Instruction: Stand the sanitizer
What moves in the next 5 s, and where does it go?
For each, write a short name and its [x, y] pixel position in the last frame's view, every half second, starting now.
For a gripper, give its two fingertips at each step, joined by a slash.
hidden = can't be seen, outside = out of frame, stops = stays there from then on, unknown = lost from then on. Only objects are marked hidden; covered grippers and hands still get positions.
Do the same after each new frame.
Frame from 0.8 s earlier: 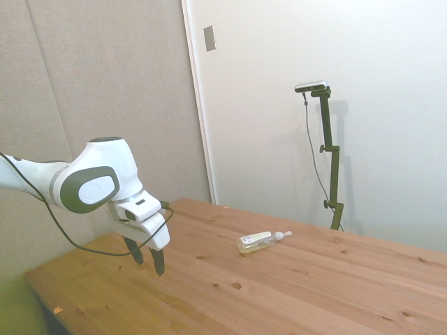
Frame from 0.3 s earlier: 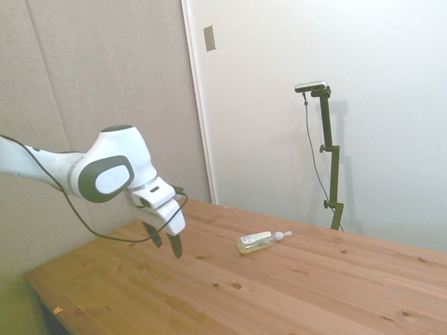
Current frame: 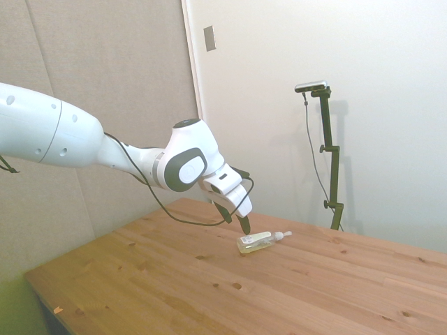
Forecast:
clear sanitizer pump bottle: [261, 241] [261, 241] [261, 241] [261, 241] [261, 241] [261, 241] [261, 241] [259, 231] [254, 224] [246, 225] [237, 226]
gripper: [236, 234]/[220, 223] [264, 224]/[250, 213] [282, 231]/[269, 220] [288, 235]/[275, 224] [290, 239]/[277, 227] [290, 241]/[278, 230] [287, 238]/[281, 233] [285, 216]/[283, 215] [265, 197]/[264, 196] [246, 196]/[244, 195] [240, 202]/[238, 202]

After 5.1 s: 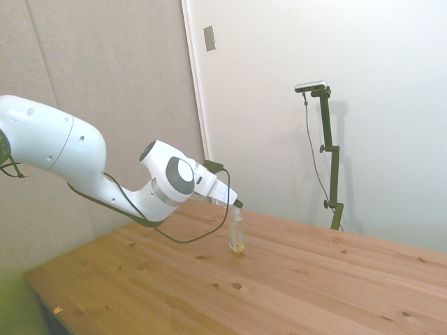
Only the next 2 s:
gripper: [239, 204]/[237, 203] [238, 204]/[237, 204] [240, 210]/[233, 207] [236, 217]/[224, 209] [227, 226]/[211, 219]

